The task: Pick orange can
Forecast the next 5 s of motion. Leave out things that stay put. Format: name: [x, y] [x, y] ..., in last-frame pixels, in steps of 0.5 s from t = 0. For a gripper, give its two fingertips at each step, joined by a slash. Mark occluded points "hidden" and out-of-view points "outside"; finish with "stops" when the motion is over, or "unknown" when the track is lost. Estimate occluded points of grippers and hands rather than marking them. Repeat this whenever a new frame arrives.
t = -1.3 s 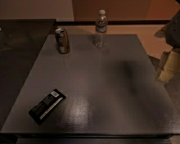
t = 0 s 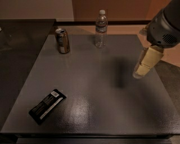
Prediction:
orange can: [62, 41] [62, 41] [62, 41] [62, 41] [62, 41] [62, 41] [62, 41] [62, 41] [62, 41] [63, 40] [65, 38]
robot gripper: [136, 77]/[136, 68] [119, 70]/[119, 62] [103, 65]/[104, 57] [88, 60]/[90, 52] [76, 56]/[79, 49] [66, 52]/[70, 45] [56, 49]/[61, 41] [49, 46]/[54, 39] [49, 48]/[52, 38] [56, 44]/[55, 37] [60, 42]/[56, 34]

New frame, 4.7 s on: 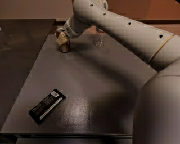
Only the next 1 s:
orange can: [63, 40] [65, 36] [65, 31]
robot gripper: [58, 43]/[57, 36] [60, 40]/[57, 32] [60, 35]/[58, 29]

